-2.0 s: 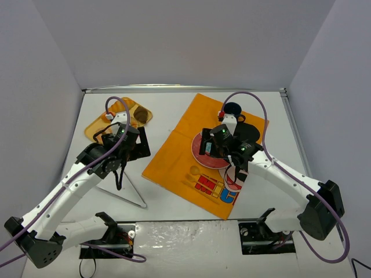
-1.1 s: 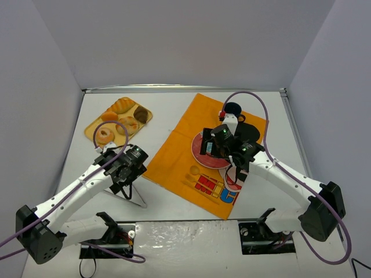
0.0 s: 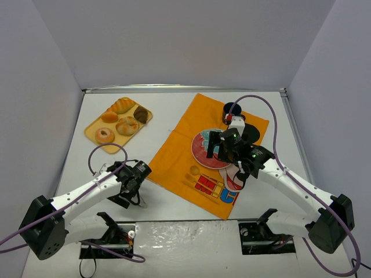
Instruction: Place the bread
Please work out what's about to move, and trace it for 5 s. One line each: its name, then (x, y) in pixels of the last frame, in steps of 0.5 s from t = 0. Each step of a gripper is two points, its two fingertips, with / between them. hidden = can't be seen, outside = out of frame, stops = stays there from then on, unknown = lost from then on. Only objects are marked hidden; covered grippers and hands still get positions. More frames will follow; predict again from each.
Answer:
metal tongs: (121, 189) (121, 189) (121, 189) (121, 189) (120, 189) (119, 189) (117, 189) (116, 188) (117, 186) (113, 179) (103, 167)
left gripper: (112, 202)/(136, 182) (106, 204)/(132, 182) (106, 199)/(132, 178) (107, 196)/(133, 175) (105, 195)/(132, 174) (102, 196)/(130, 173) (99, 195)/(129, 172) (100, 191)/(128, 171) (108, 186)/(121, 176) (107, 180)/(117, 170) (98, 169)/(108, 160)

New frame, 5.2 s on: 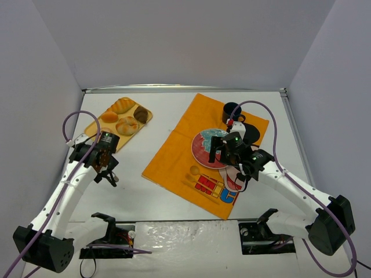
metal tongs: (100, 163) (103, 149) (107, 130) (111, 116) (114, 115) (115, 115) (115, 117) (113, 118) (112, 119) (112, 118) (111, 116)
left gripper: (94, 165)/(105, 157) (98, 150)/(109, 143) (103, 131)/(114, 125) (106, 117)/(118, 111) (106, 118)/(121, 108) (107, 116)/(122, 107) (107, 118)/(122, 108) (105, 120)/(121, 110) (105, 121)/(119, 112) (105, 121)/(117, 113) (105, 118)/(116, 111)

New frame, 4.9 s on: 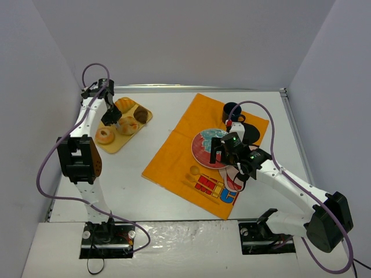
metal tongs: (111, 117) (110, 112) (127, 119) (166, 136) (197, 141) (207, 146) (208, 146) (209, 147) (202, 141) (149, 124) (129, 123)
small orange oval bun: hidden hidden hidden (177, 127) hidden (215, 138) (219, 139) stops
left gripper: (105, 119)/(116, 112) (104, 114)/(115, 107) (121, 117)/(133, 115) (162, 128)/(172, 131) (193, 134)/(203, 139) (203, 138)/(213, 144) (203, 136)/(217, 145) (203, 136)/(218, 145) (196, 131)/(211, 139) (141, 117)/(159, 117) (121, 119)/(138, 116)
right gripper: (213, 137)/(250, 141) (215, 137)/(251, 140) (222, 130)/(256, 137) (231, 126)/(265, 139) (245, 128)/(277, 142) (249, 129)/(281, 142) stops

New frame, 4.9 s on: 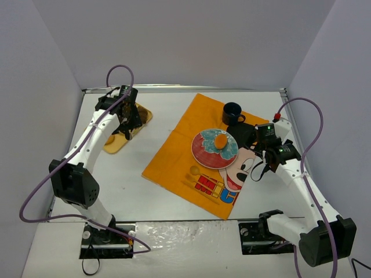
metal tongs: (130, 122) (127, 127) (125, 129) (124, 131) (118, 125) (137, 126) (165, 135) (186, 145) (195, 147) (198, 149) (200, 148)
large round golden bread roll: hidden hidden (127, 126) (127, 125) (122, 117) (145, 117) (174, 127) (194, 138) (203, 141) (206, 143) (207, 145)
left gripper: (121, 118)/(139, 116) (118, 123)/(135, 121) (117, 125)/(133, 123) (118, 127)/(130, 124) (112, 122)/(124, 119) (130, 120)/(141, 122) (158, 127)/(168, 132) (182, 137)/(191, 143) (190, 140)/(200, 146) (193, 140)/(205, 148) (193, 138)/(208, 147)

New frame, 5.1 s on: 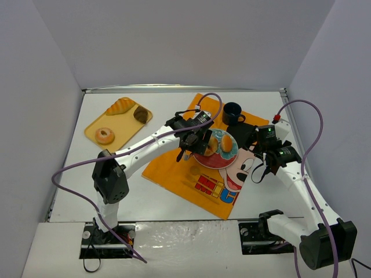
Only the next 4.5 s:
metal tongs: (200, 148) (186, 142) (146, 161) (123, 176) (119, 181) (118, 184) (120, 187) stops
left gripper: (193, 137)/(208, 147) (179, 133)/(196, 139) (138, 156)/(156, 157) (116, 175)/(132, 169) (111, 184)/(129, 174) (108, 189)/(128, 175) (107, 193)/(130, 175) (105, 192)/(132, 172) (100, 166)/(129, 147) (99, 143)/(131, 129)

